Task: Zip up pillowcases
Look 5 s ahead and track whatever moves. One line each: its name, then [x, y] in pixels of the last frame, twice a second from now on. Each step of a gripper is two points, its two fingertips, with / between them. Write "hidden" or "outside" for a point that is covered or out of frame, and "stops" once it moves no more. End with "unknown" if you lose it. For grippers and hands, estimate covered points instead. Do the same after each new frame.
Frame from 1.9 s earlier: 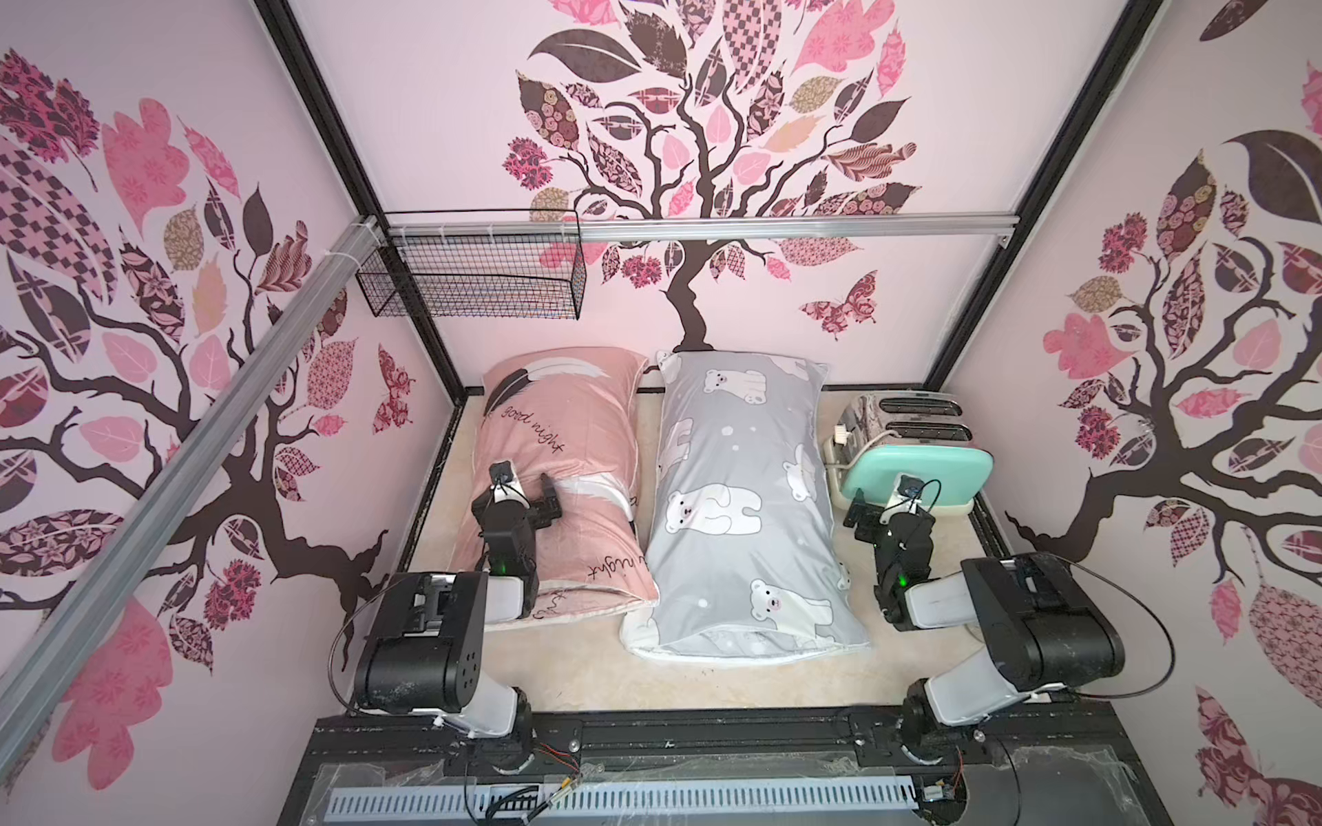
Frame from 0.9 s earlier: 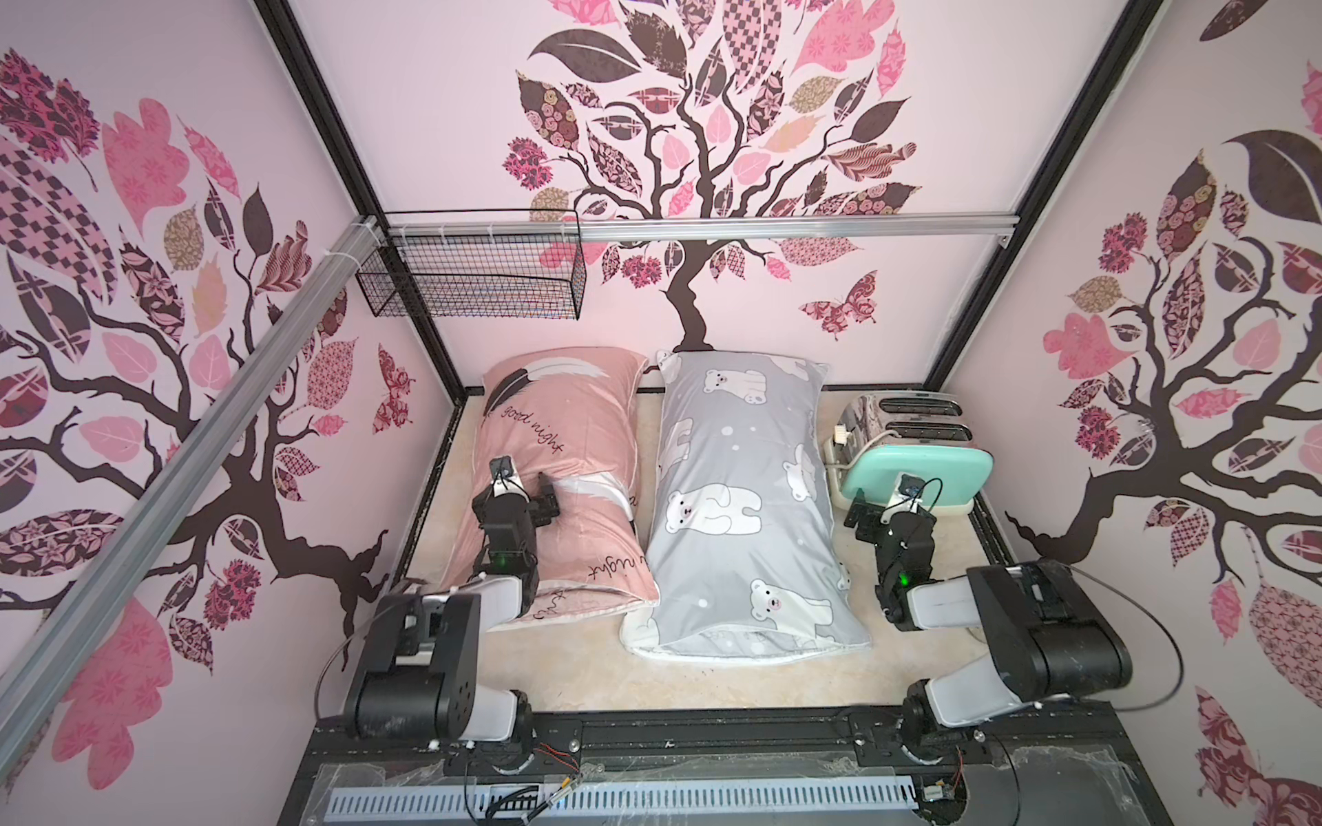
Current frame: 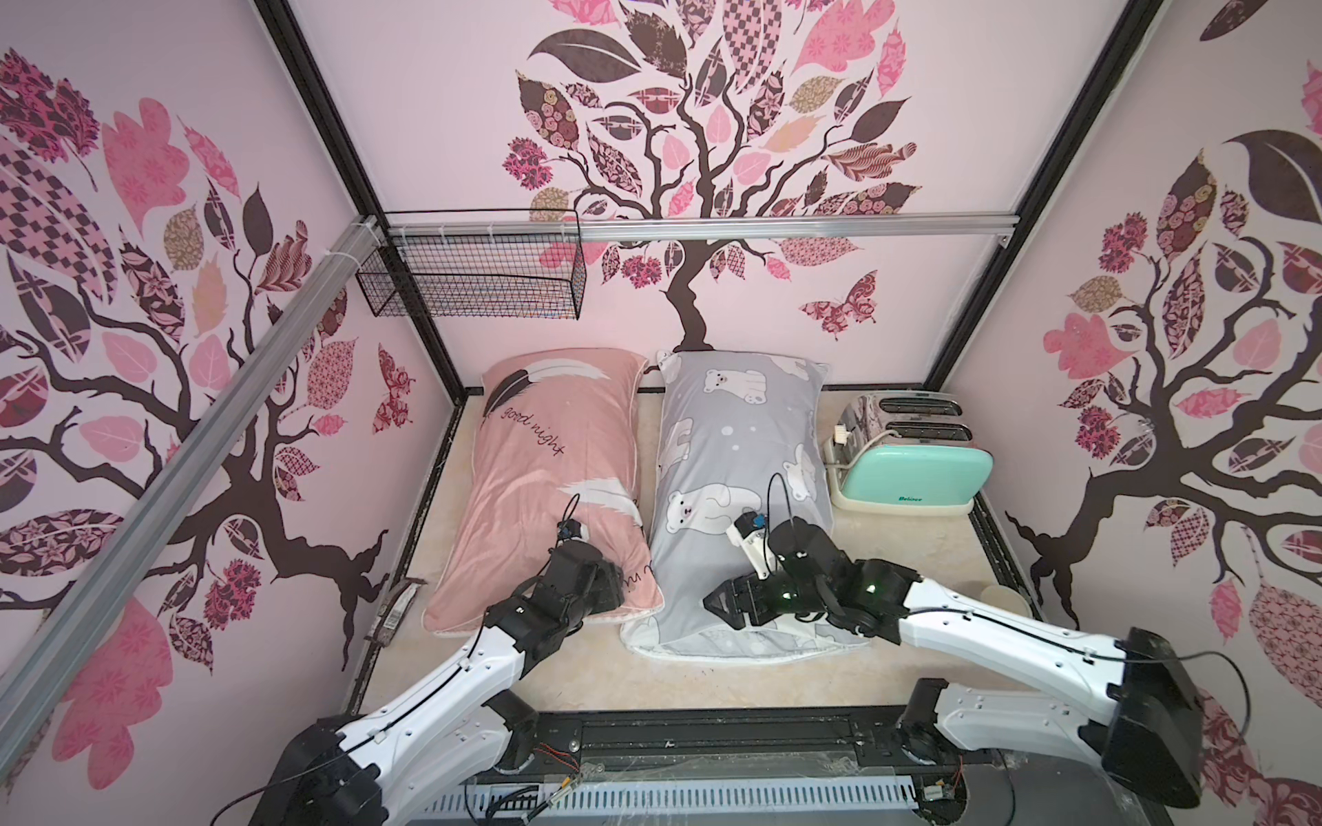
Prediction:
robot's left gripper: [592, 581]/[621, 575] [592, 587]/[616, 579] [595, 586]/[617, 578] [597, 585]/[617, 577] [599, 584]/[618, 577] [600, 584]/[618, 577] [598, 583]/[623, 573] [599, 595]/[620, 585] [649, 612]/[659, 608] [641, 593]/[643, 592] [647, 593]/[652, 589]
robot's right gripper: [704, 605]/[733, 590] [653, 605]/[660, 603] [653, 600]/[666, 597] [666, 593]/[680, 590] [658, 596]/[668, 595] [657, 597]/[665, 596] [664, 596]/[665, 596] [669, 591]/[670, 591] [658, 586]/[659, 586] stops

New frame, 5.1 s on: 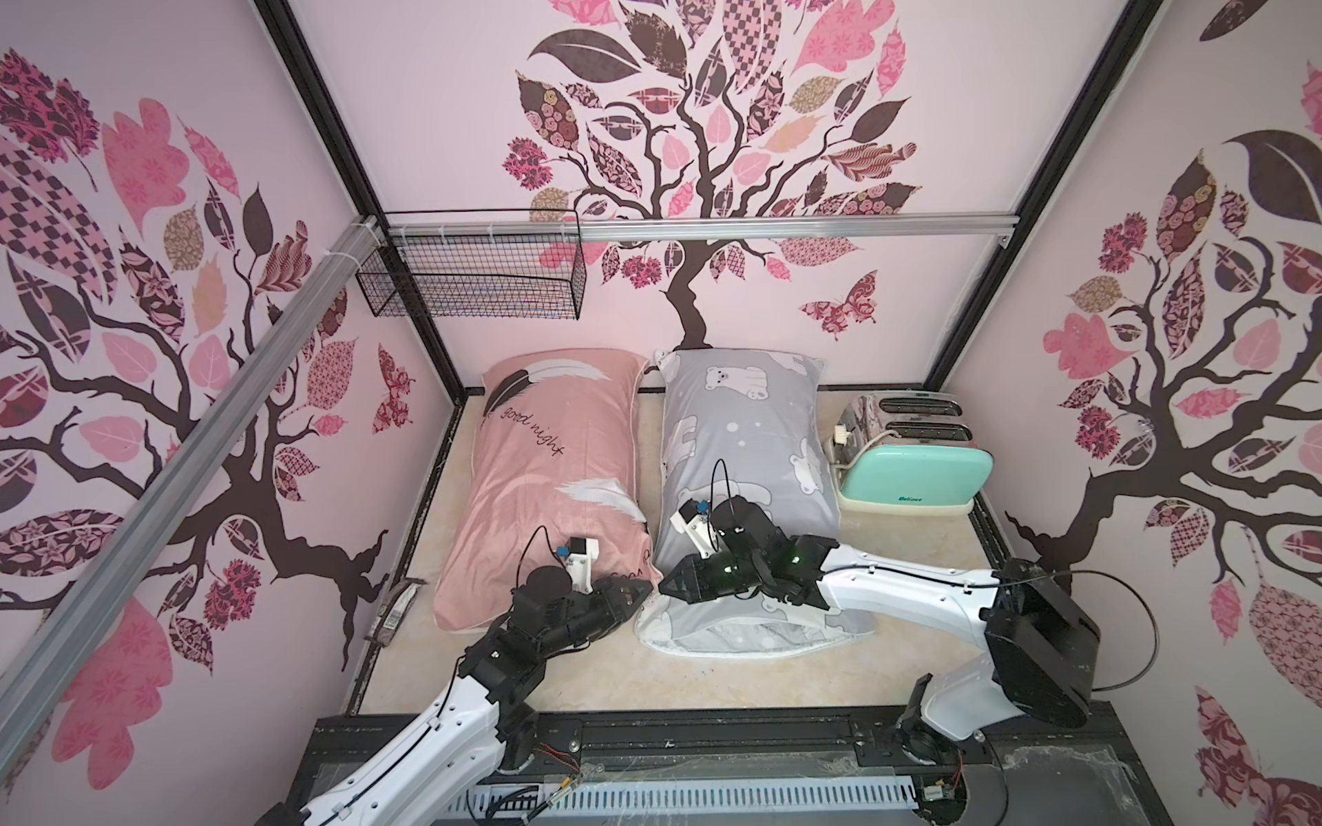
pink pillow: [552, 489] [552, 489] [552, 489] [552, 489] [553, 489] [559, 489] [591, 476] [599, 473] [599, 475] [603, 477] [609, 481]
robot's left gripper: [647, 592]/[653, 588] [647, 595]/[654, 589] [648, 595]/[655, 589] [649, 595]/[653, 591] [649, 593]/[650, 593] [644, 587]/[645, 587] [636, 598]/[636, 598] [628, 610]/[628, 610] [619, 622]/[619, 622] [605, 622]/[607, 622] [562, 579]/[610, 563]
robot's right gripper: [661, 588]/[661, 588] [657, 583]/[658, 582] [658, 583]/[659, 583] [659, 581]/[659, 581] [661, 581]/[661, 581] [682, 536]/[683, 536] [718, 447]/[718, 447] [718, 398]/[719, 398] [728, 413]/[729, 413] [742, 446]/[761, 446] [838, 507]/[890, 517]

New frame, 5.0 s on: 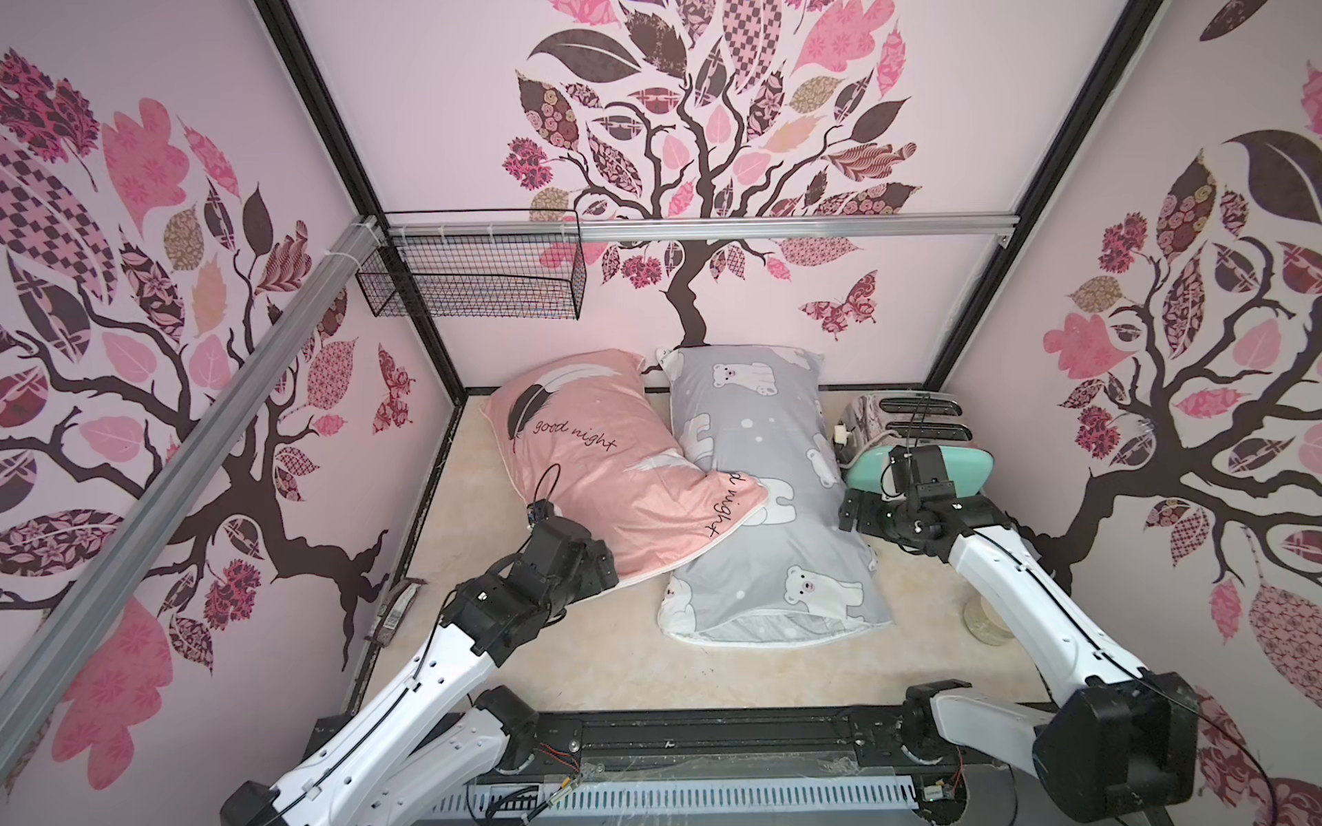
pink pillow: [609, 481] [609, 485] [569, 479] [569, 479] [569, 478] [566, 477] [566, 477] [566, 477] [560, 479] [553, 482] [550, 482]
grey bear-print pillow: [766, 504] [766, 504] [743, 506] [740, 504] [733, 499] [722, 491] stops
robot's left gripper: [562, 573]/[611, 557] [633, 545]/[671, 541] [542, 550]/[584, 541] [710, 512]/[753, 522] [671, 505]/[704, 503] [672, 505]/[703, 502] [671, 505]/[702, 502] [671, 505]/[700, 502] [667, 505]/[700, 502] [609, 494]/[658, 487] [712, 590]/[730, 589]
robot's right gripper: [839, 509]/[891, 519] [818, 530]/[861, 539] [780, 540]/[822, 543] [826, 545]/[874, 558] [810, 561]/[852, 575] [790, 560]/[810, 570] [789, 560]/[804, 568] [788, 562]/[802, 568] [798, 556]/[799, 556] [774, 563]/[775, 562] [772, 571]/[773, 571]

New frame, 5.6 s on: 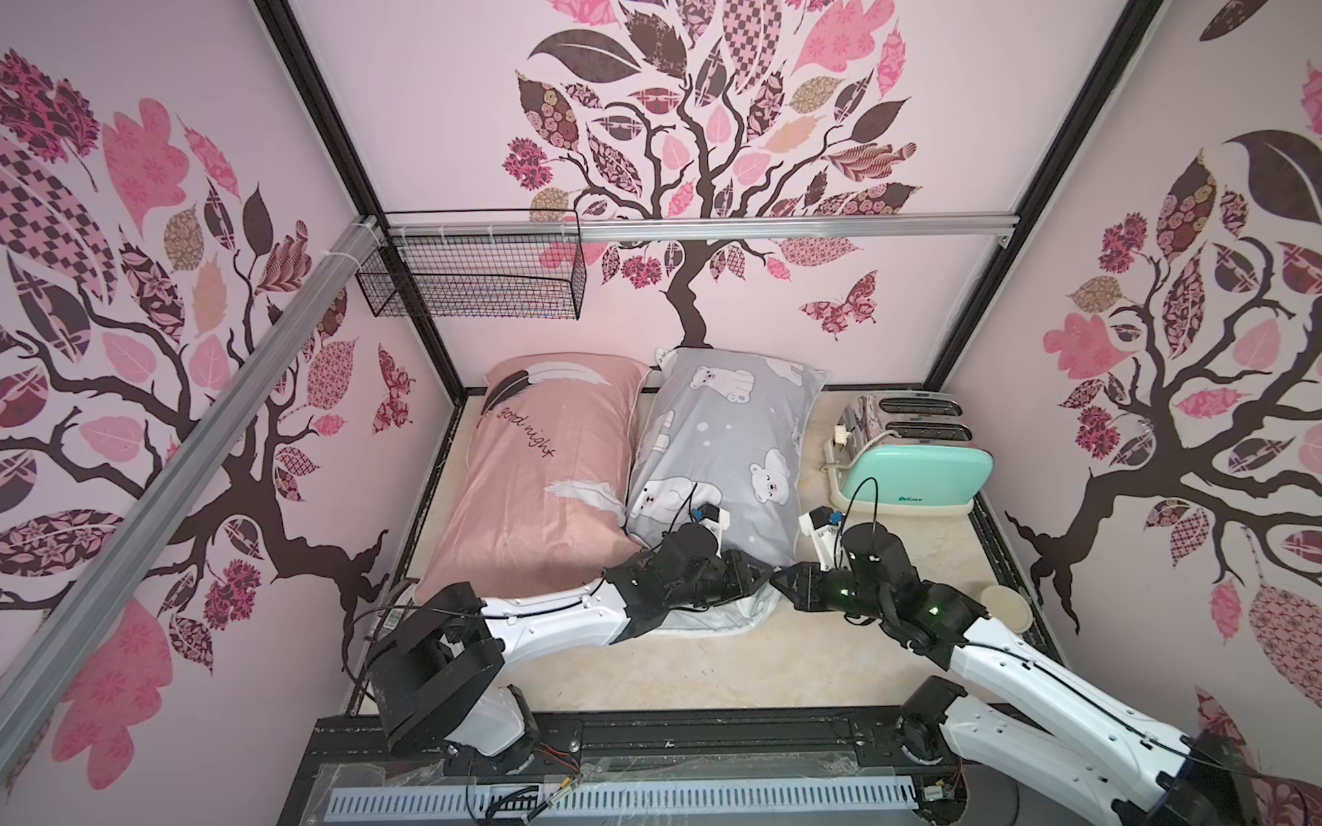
robot's left gripper: [762, 577]/[772, 573] [770, 591]/[776, 589] [754, 604]/[754, 603] [766, 597]/[773, 592] [765, 597]/[774, 591] [767, 595]/[775, 590] [765, 594]/[770, 590] [765, 592]/[768, 590] [765, 593]/[765, 593] [754, 597]/[754, 597] [708, 603]/[709, 603]
robot's right gripper: [770, 580]/[770, 579] [772, 572]/[773, 572] [771, 572]/[771, 572] [775, 572]/[775, 573] [775, 571]/[775, 571] [775, 572]/[775, 572] [775, 571]/[775, 571] [775, 571]/[775, 571] [775, 573]/[776, 573] [792, 555]/[793, 555] [815, 528]/[815, 529]

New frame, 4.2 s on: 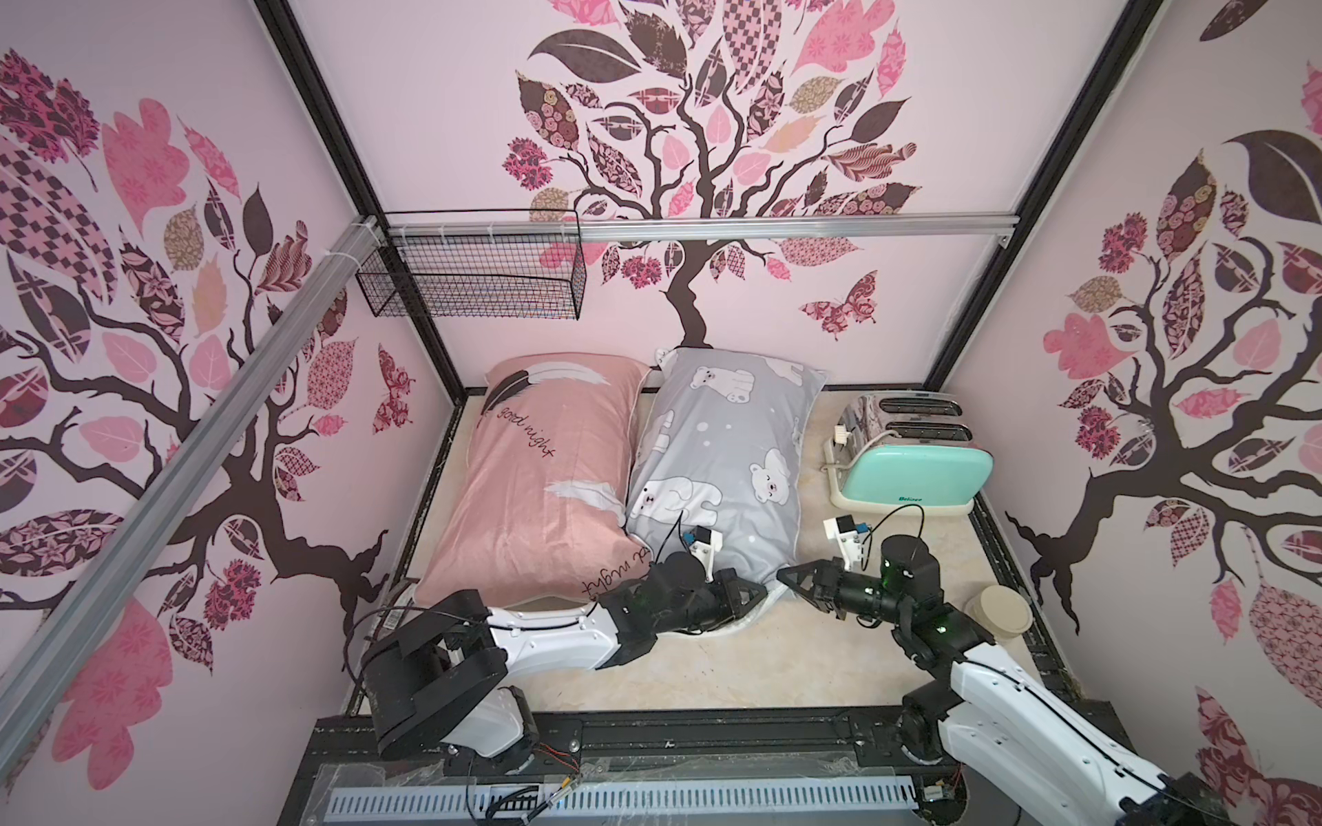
robot's left gripper: [764, 593]/[764, 593] [748, 591]/[748, 591] [719, 603]/[719, 603] [759, 589]/[759, 589] [765, 581]/[765, 581] [764, 584]/[765, 584] [760, 616]/[765, 616] [781, 614]/[788, 613] [783, 612]/[793, 609] stops
robot's right gripper: [779, 575]/[779, 575] [798, 553]/[799, 553] [810, 531]/[811, 531] [801, 566]/[819, 577] [794, 596]/[812, 613] [797, 593]/[800, 595] [797, 591]/[798, 591] stops

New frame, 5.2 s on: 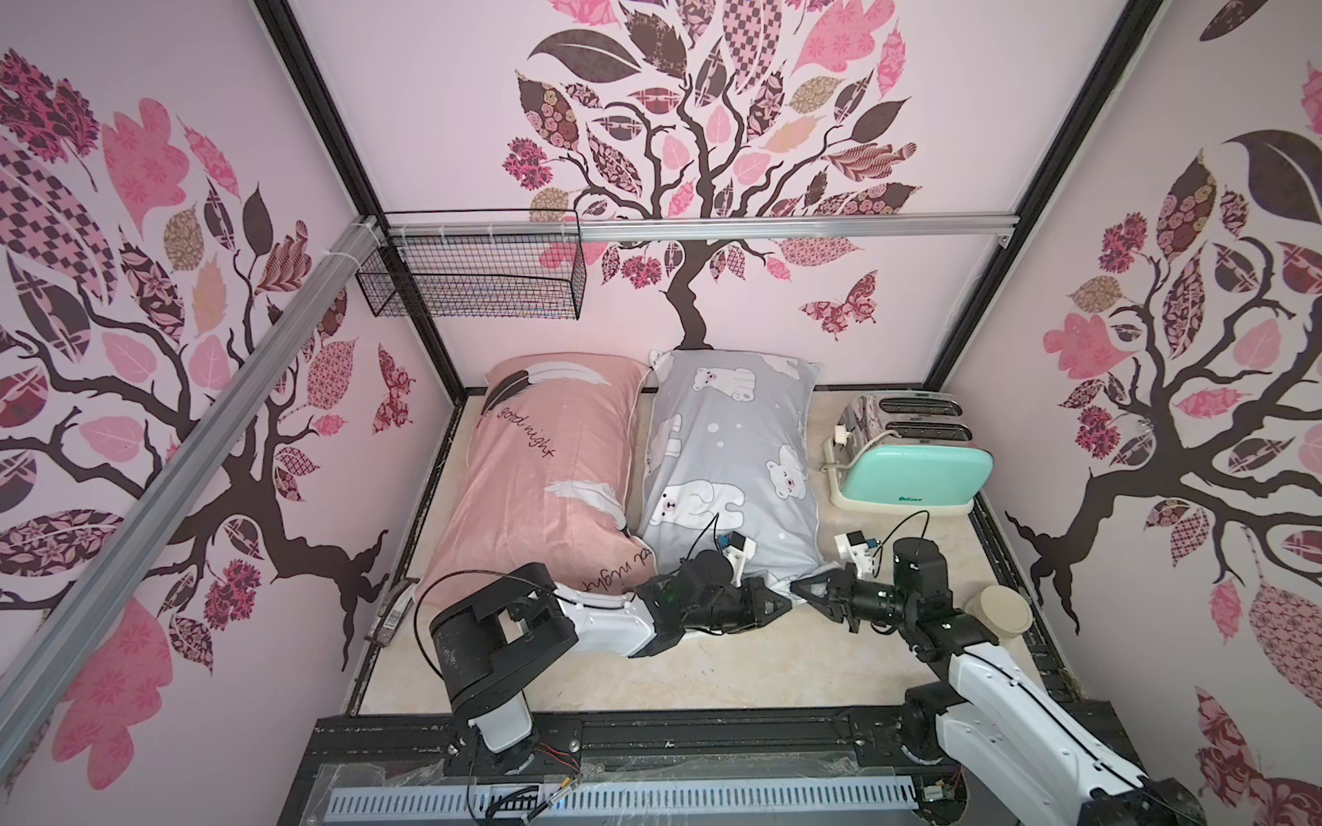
robot's left gripper: [788, 606]/[789, 605] [782, 609]/[783, 609] [780, 605]/[781, 605] [779, 570]/[779, 570] [781, 571]/[781, 571] [782, 569]/[783, 569] [787, 566]/[788, 566] [791, 568]/[791, 568] [787, 572]/[787, 571] [781, 565]/[781, 565] [778, 558]/[778, 558]
robot's right gripper: [791, 587]/[792, 588] [791, 588]/[791, 588] [787, 572]/[807, 592] [807, 595]/[812, 597] [769, 610]/[776, 612] [763, 590]/[768, 591] [759, 584]/[763, 585] [759, 579]/[760, 579] [746, 590]/[746, 590] [734, 599]/[734, 599] [730, 598]/[732, 599]

